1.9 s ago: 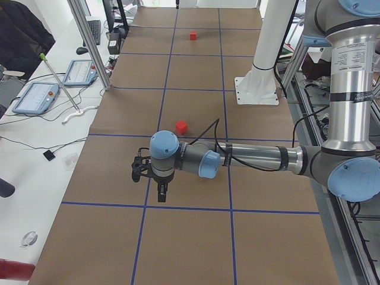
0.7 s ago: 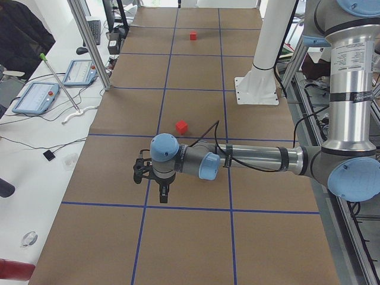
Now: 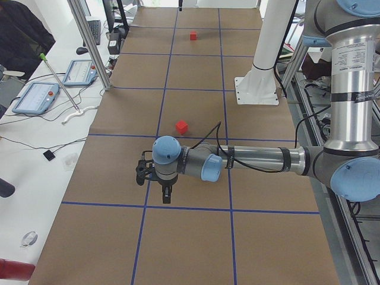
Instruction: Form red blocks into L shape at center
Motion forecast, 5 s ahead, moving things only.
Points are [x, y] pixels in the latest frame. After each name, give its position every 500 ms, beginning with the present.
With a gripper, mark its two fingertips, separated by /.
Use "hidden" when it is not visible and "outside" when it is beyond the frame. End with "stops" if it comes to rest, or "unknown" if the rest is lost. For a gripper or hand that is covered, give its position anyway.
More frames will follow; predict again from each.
red block: [193, 36] [193, 36] [193, 36] [193, 36] [192, 36] [189, 36] [186, 36] [183, 52] [177, 72] [176, 81] [178, 85]
robot's right gripper: [182, 12]/[182, 7] [187, 26]/[186, 21] [189, 31]/[188, 25] [191, 33]/[190, 28] [193, 36]/[192, 31] [194, 38]/[193, 34] [188, 38]/[188, 35] [183, 55]/[183, 51] [177, 77]/[178, 73] [176, 88]/[178, 84] [178, 90]/[179, 85]

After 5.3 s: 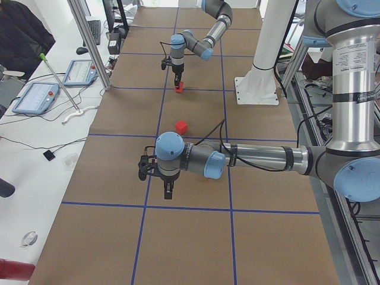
red block: [181, 127] [181, 127] [181, 127] hidden hidden hidden [181, 127] [181, 127] [181, 127] [180, 123] [177, 112]
robot's left gripper: [169, 194]/[170, 173] [168, 194]/[170, 173] [168, 194]/[170, 173] [168, 193]/[170, 172] [166, 186]/[168, 166] [167, 164]/[166, 146] [173, 138]/[169, 123] [182, 128]/[175, 115] [188, 127]/[180, 117] [187, 130]/[179, 120] [185, 131]/[179, 124]
robot's right gripper: [178, 90]/[180, 85] [179, 90]/[180, 85] [179, 90]/[180, 85] [179, 90]/[180, 83] [176, 81]/[179, 73] [174, 59]/[176, 53] [172, 44]/[173, 39] [173, 40]/[174, 34] stops

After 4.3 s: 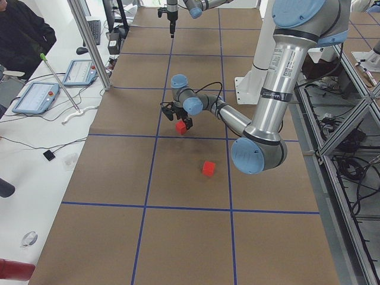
red block: [181, 127] [178, 116] [175, 106] [172, 95] [172, 92] [171, 89] [170, 86] [171, 86] stops
robot's left gripper: [188, 129]/[179, 120] [186, 131]/[178, 123] [182, 123]/[178, 117] [173, 99]/[173, 94] [165, 91]/[167, 87] [168, 88]/[169, 83] [170, 88]/[172, 84] [172, 88]/[173, 83] stops

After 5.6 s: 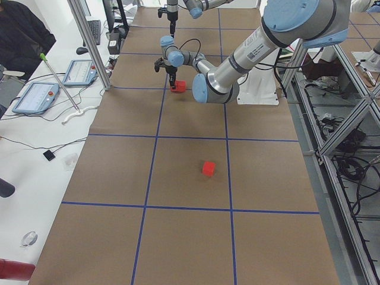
red block: [208, 169] [208, 169] [208, 169] [208, 169] [208, 169] [208, 169] [208, 169] [208, 169] [209, 168] [202, 157] [184, 131]
robot's left gripper: [174, 89]/[175, 84] [171, 88]/[173, 80] [171, 92]/[173, 83] [183, 116]/[186, 105] [191, 154]/[197, 141] [199, 173]/[205, 158] [200, 175]/[206, 160] [199, 174]/[205, 160] [204, 174]/[208, 163] [204, 163]/[207, 155] [180, 135]/[180, 128]

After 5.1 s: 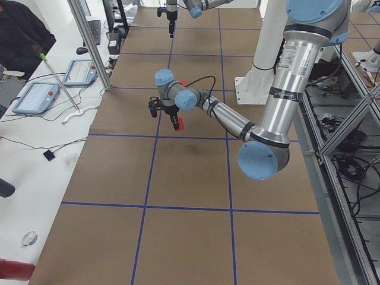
red block: [179, 124] [176, 114] [174, 103] [171, 93] stops
robot's left gripper: [177, 128]/[175, 121] [173, 105]/[167, 100] [172, 96]/[164, 94] [175, 94]/[168, 93] stops

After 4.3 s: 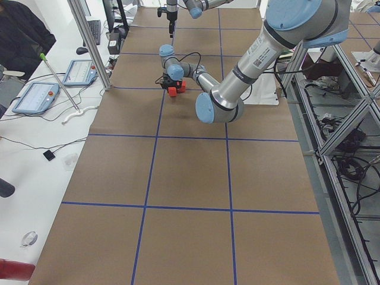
robot's left gripper: [177, 92]/[169, 92] [177, 92]/[169, 92] [177, 92]/[169, 92] [177, 92]/[169, 92] [177, 92]/[169, 92] [178, 92]/[170, 92] [181, 90]/[168, 90] [180, 86]/[167, 86] [186, 95]/[173, 90] [185, 132]/[177, 119] [170, 176]/[169, 158]
robot's right gripper: [172, 38]/[174, 32] [172, 38]/[174, 32] [172, 38]/[173, 32] [172, 38]/[173, 32] [172, 38]/[173, 32] [172, 38]/[173, 32] [172, 38]/[173, 32] [172, 38]/[173, 32] [171, 36]/[172, 30] [169, 26]/[172, 20] [177, 13]/[178, 8]

